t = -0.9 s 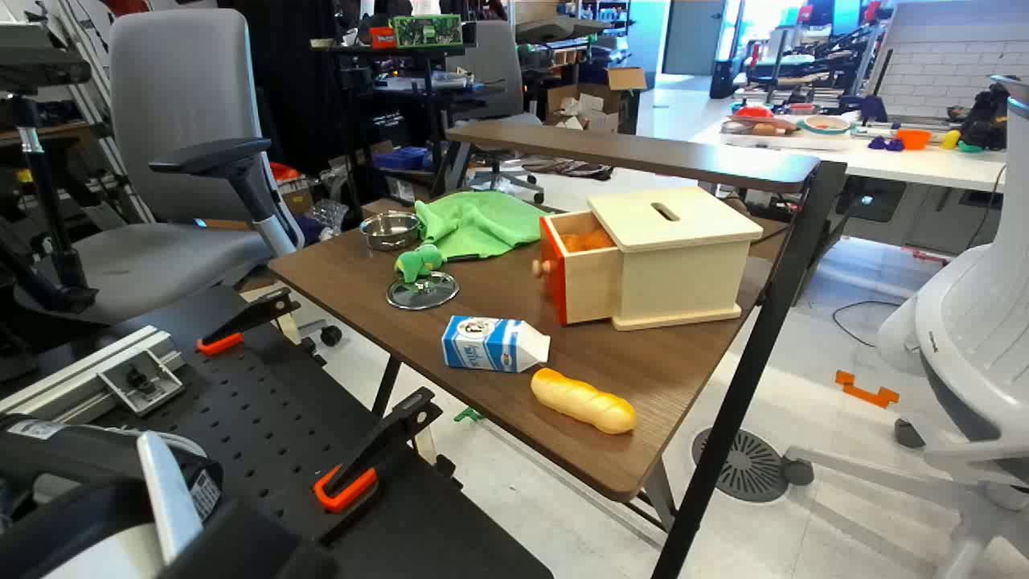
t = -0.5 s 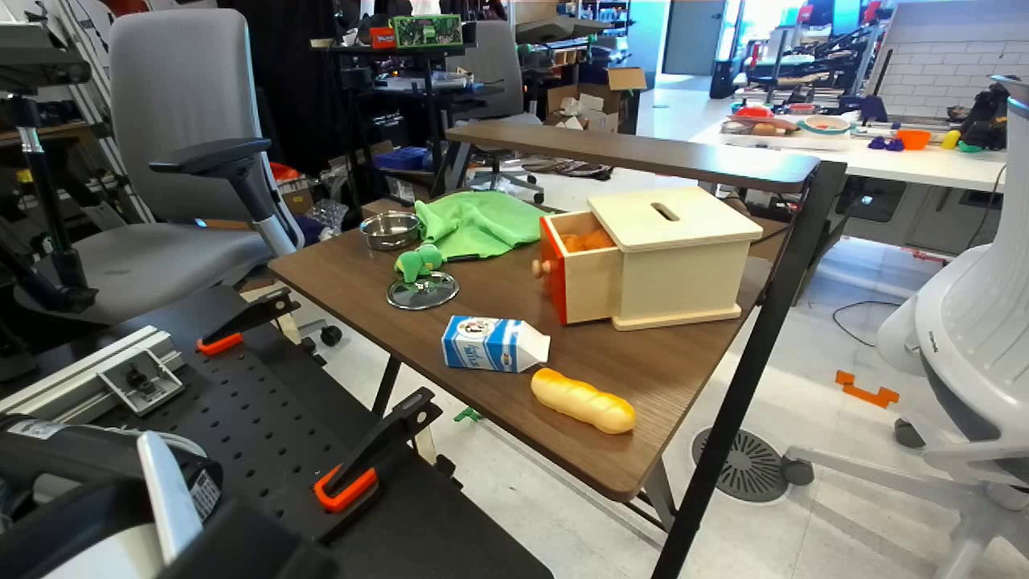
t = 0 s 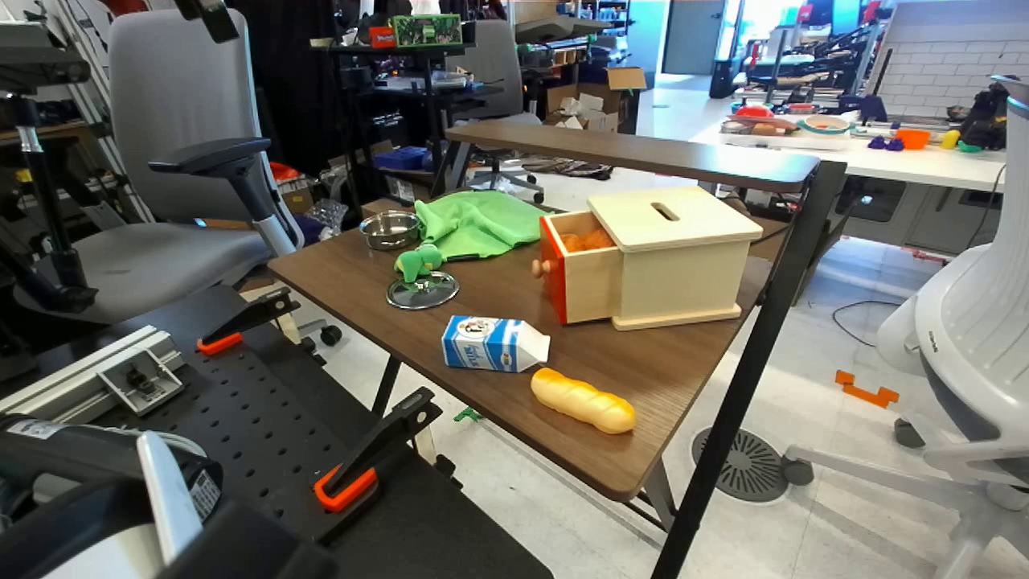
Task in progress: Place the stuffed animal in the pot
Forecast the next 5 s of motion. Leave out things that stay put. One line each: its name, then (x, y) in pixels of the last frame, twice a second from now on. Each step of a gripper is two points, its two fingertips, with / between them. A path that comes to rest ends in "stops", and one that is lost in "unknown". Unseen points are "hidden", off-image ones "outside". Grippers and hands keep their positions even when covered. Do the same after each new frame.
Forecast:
green stuffed animal: (420, 262) (420, 262) (420, 262) (420, 262) (420, 262) (419, 263) (414, 256) (411, 217) (391, 186) (368, 186) (376, 207)
gripper: (224, 35)/(196, 15) (298, 132)/(273, 107) (365, 222)/(348, 193) (399, 258)/(387, 230) (411, 264)/(399, 237) (418, 272)/(410, 251) (411, 269)/(409, 262) (407, 229)/(405, 224) (387, 193)/(385, 188) (365, 192)/(363, 188) (372, 217)/(370, 213)

